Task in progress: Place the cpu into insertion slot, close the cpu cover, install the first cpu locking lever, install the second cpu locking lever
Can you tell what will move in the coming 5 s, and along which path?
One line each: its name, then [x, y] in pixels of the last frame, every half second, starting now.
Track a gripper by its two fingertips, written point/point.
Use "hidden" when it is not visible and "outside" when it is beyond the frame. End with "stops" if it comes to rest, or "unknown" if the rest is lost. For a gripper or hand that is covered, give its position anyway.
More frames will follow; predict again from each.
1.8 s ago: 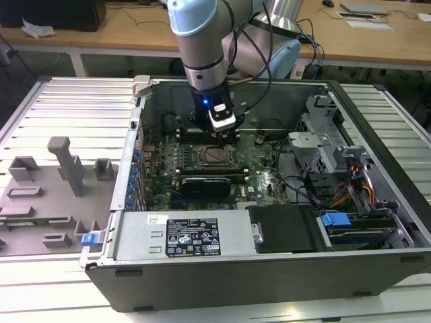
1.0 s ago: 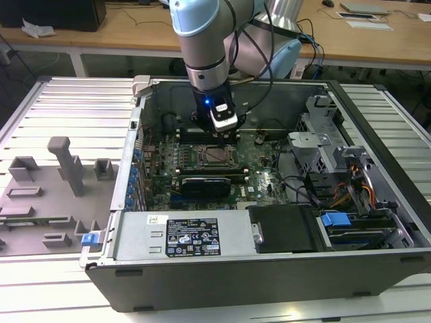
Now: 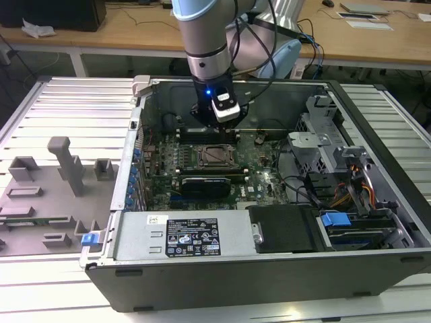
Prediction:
gripper: [225, 140]/[225, 140] [225, 139]/[225, 139] [220, 140]/[219, 140] [216, 141]/[216, 141] [217, 143]/[216, 143] [217, 147]/[217, 146] [217, 150]/[217, 150] [217, 153]/[217, 153] [217, 154]/[217, 154] [217, 151]/[217, 151] [218, 148]/[217, 148]

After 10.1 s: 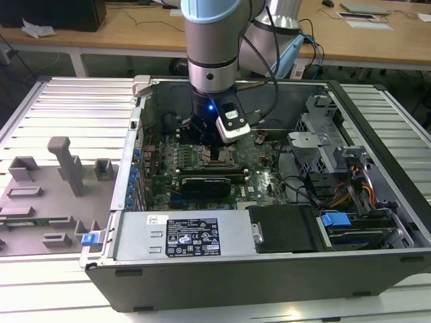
gripper: [216, 158]/[216, 158] [211, 160]/[211, 160] [208, 163]/[207, 163] [206, 166]/[205, 166] [204, 166]/[204, 166] [202, 166]/[202, 166] stops

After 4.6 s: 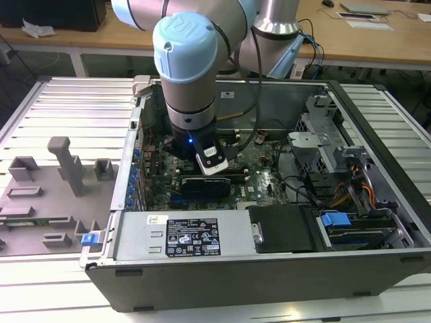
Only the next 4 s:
gripper: [199, 167]/[199, 167] [200, 166]/[200, 166] [208, 166]/[208, 166] [217, 164]/[217, 164] [218, 159]/[217, 159] [218, 154]/[217, 154] [218, 148]/[218, 148] stops

